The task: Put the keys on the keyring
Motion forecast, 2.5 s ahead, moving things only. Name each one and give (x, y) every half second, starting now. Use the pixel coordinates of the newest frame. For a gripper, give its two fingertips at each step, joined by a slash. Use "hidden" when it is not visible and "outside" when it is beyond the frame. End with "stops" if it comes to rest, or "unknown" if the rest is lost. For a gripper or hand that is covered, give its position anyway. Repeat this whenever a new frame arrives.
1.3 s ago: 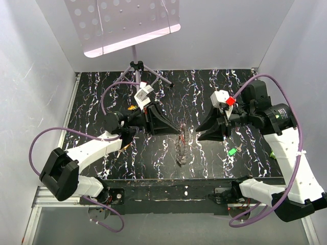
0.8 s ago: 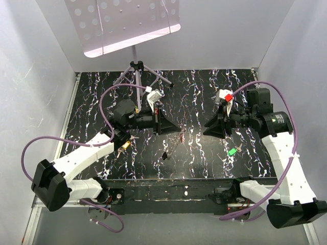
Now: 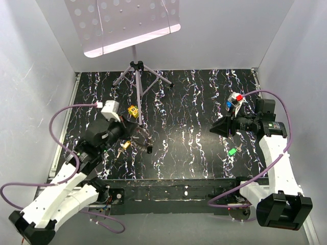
large metal keyring disc: (142, 138) (112, 123) (105, 115) (108, 117) (109, 120) (109, 120)
robot's left gripper: (137, 123)/(137, 123) (104, 115)/(104, 115) (97, 105)/(97, 105) (105, 124)/(106, 124) (94, 120)/(107, 111) (103, 125)/(115, 119)
robot's right gripper: (210, 129)/(212, 124) (210, 129)/(213, 124) (210, 130)/(212, 125) (210, 130)/(213, 125) (212, 130)/(215, 125) (224, 115)/(236, 109)

